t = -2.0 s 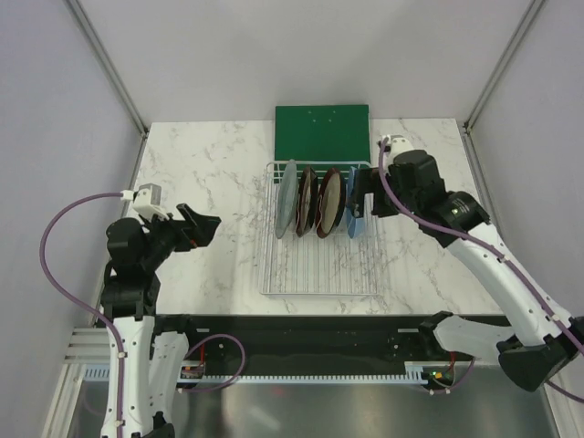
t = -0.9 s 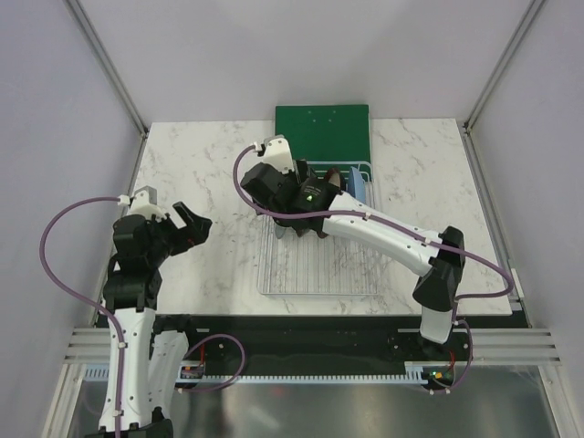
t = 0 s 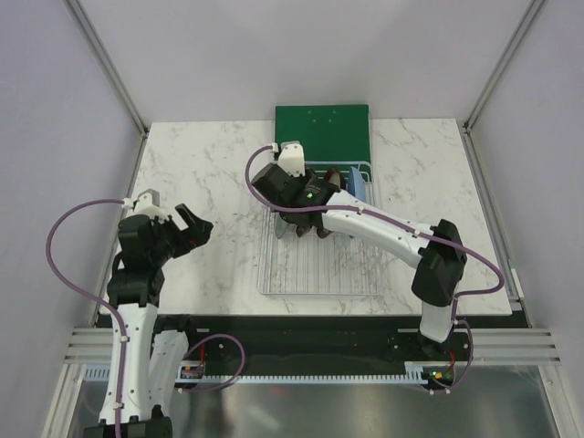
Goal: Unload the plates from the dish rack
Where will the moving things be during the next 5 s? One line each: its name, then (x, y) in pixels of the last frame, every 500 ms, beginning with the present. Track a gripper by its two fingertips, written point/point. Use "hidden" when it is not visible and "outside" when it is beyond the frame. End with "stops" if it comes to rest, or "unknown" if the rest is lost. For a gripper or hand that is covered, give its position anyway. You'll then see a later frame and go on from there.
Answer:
grey-green plate: (287, 199) (288, 198) (289, 196) (286, 184) (286, 170) (263, 190) (261, 173) (253, 178) (248, 175) (251, 177) (246, 165)
white wire dish rack: (320, 228) (328, 226) stops
robot's left gripper: (184, 236)/(210, 224) (185, 237)/(211, 224) (187, 237)/(212, 224) (192, 234)/(216, 222) (204, 226)/(224, 215) (217, 205)/(229, 197) (224, 203)/(232, 196) (224, 196)/(230, 189) (223, 185)/(227, 179) (226, 178)/(226, 177) (218, 163)/(219, 163)
robot's right gripper: (282, 197)/(300, 195) (296, 194)/(296, 194) (297, 190)/(297, 190) (301, 177)/(301, 177) (309, 160)/(309, 160) (281, 181)/(281, 181) (285, 162)/(285, 162) (281, 171)/(281, 171) (276, 171)/(276, 171) (273, 171)/(281, 175) (273, 158)/(291, 161)

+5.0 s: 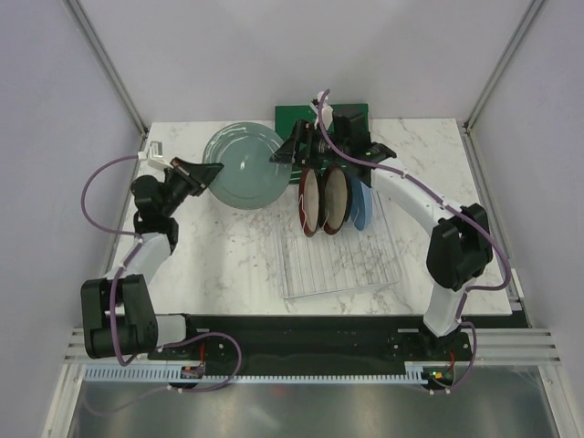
grey-green plate: (247, 165) (217, 169) (205, 171) (208, 164) (212, 165) (214, 169) stops
red-rimmed cream plate: (311, 201) (311, 201) (311, 201) (311, 201) (308, 201) (309, 201) (311, 201) (311, 201) (312, 201) (311, 190) (303, 175)
robot's left gripper: (219, 164)/(220, 164) (181, 171)/(182, 170) (185, 178)/(185, 177) (189, 166)/(189, 165) (192, 172)/(195, 153) (193, 179)/(197, 160) (192, 188)/(197, 167) (179, 194)/(190, 172) (170, 201)/(184, 179) (186, 185)/(202, 164) (215, 178)/(231, 163)
robot's right gripper: (272, 159)/(289, 162) (297, 140)/(321, 138) (315, 155)/(342, 153) (321, 170)/(347, 167) (311, 185)/(339, 176) (311, 181)/(340, 171) (307, 191)/(334, 181) (314, 192)/(328, 187) (324, 189)/(327, 188) (321, 175)/(325, 173) (319, 160)/(324, 158)

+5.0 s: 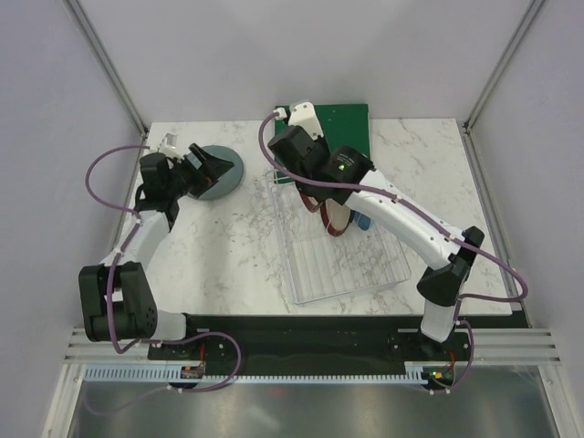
red-rimmed cream plate: (302, 173) (278, 176) (275, 172) (265, 171) (261, 182) (264, 185) (250, 175) (213, 164) (213, 168) (210, 168) (208, 170)
robot's left gripper: (217, 179)/(232, 164) (234, 181)/(240, 169) (241, 187)/(241, 177) (244, 192)/(242, 179) (245, 184)/(242, 173) (242, 178)/(243, 176) (230, 170)/(231, 168) (190, 162)/(191, 159) (194, 170)/(195, 167) (192, 168)/(193, 165) (189, 174)/(194, 163)
robot's right gripper: (317, 159)/(322, 157) (293, 162)/(298, 160) (291, 160)/(295, 159) (290, 161)/(294, 162) (285, 172)/(288, 173) (282, 175)/(292, 177) (282, 161)/(304, 162) (323, 146)/(351, 145) (333, 158)/(362, 155) (339, 172)/(366, 168) (338, 186)/(363, 180)

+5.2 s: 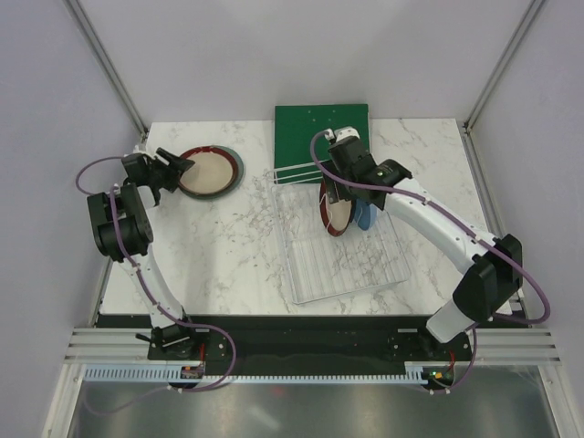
grey-green plate: (211, 172) (208, 173) (201, 174) (198, 175) stops
red-rimmed cream plate: (207, 171) (205, 171) (199, 172) (195, 173) stops
red-rimmed cream plate: (338, 201) (337, 200) (335, 200) (335, 200) (336, 200) (340, 184) (317, 182) (296, 182) (285, 180) (286, 180) (292, 183)
robot's left gripper: (185, 176)/(193, 162) (184, 178)/(196, 163) (176, 183)/(191, 167) (169, 186)/(188, 168) (156, 196)/(177, 179) (154, 184)/(177, 165) (204, 189)/(222, 176) (250, 182)/(262, 174) (259, 173)/(259, 173) (263, 173)/(264, 172) (273, 181)/(273, 181)
robot's right gripper: (335, 193)/(359, 186) (340, 197)/(361, 190) (349, 191)/(351, 190) (346, 191)/(350, 190) (347, 189)/(351, 187) (353, 174)/(358, 172) (341, 164)/(346, 163) (311, 176)/(315, 174) (308, 172)/(313, 171) (307, 172)/(312, 171) (313, 170)/(319, 170)

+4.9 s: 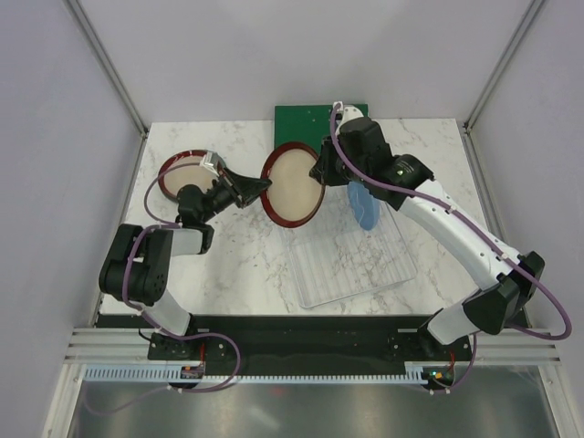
red-rimmed cream plate: (293, 184) (290, 179) (287, 182) (285, 186) (277, 187) (261, 183) (219, 171) (199, 157) (193, 166) (189, 170) (191, 173)
robot's left gripper: (273, 183)/(272, 182) (266, 179)/(266, 179) (256, 183)/(256, 183) (254, 184)/(254, 184) (245, 183)/(245, 183) (229, 180)/(229, 180) (185, 174)/(185, 174) (173, 165)/(173, 165) (167, 173)/(167, 173) (164, 183)/(169, 174) (160, 187)/(172, 167)
robot's right gripper: (311, 173)/(316, 172) (310, 167)/(315, 167) (297, 175)/(314, 172) (292, 181)/(312, 178) (283, 185)/(304, 182) (286, 182)/(310, 179) (306, 164)/(333, 159) (317, 164)/(346, 158) (320, 172)/(348, 166) (333, 174)/(363, 169) (355, 185)/(387, 178)

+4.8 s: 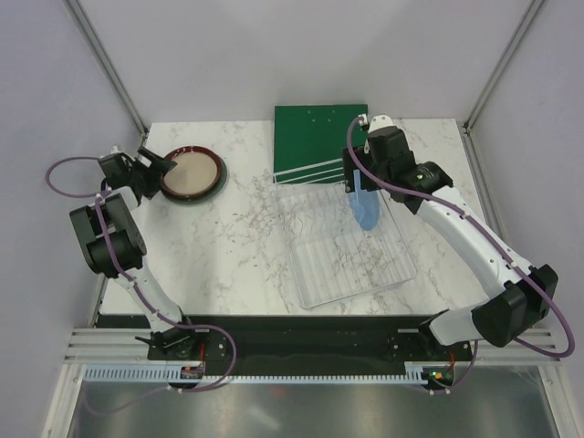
blue plate: (363, 196) (363, 196) (360, 194) hidden (358, 180) hidden (334, 155) (287, 172) (266, 185) (259, 182) (219, 201)
robot's left gripper: (162, 183)/(174, 164) (156, 194)/(170, 172) (173, 196)/(189, 179) (185, 196)/(202, 181) (191, 197)/(206, 183) (194, 198)/(210, 185) (211, 193)/(226, 185) (228, 194)/(239, 192) (250, 192)/(250, 191) (240, 188)/(242, 187) (195, 210)/(198, 207)
robot's right gripper: (348, 179)/(379, 173) (360, 190)/(388, 184) (377, 186)/(379, 185) (364, 181)/(366, 180) (373, 180)/(376, 179) (381, 170)/(384, 169) (364, 154)/(368, 154) (311, 174)/(314, 173) (293, 184)/(296, 183) (292, 178)/(320, 176) (323, 171)/(354, 169)

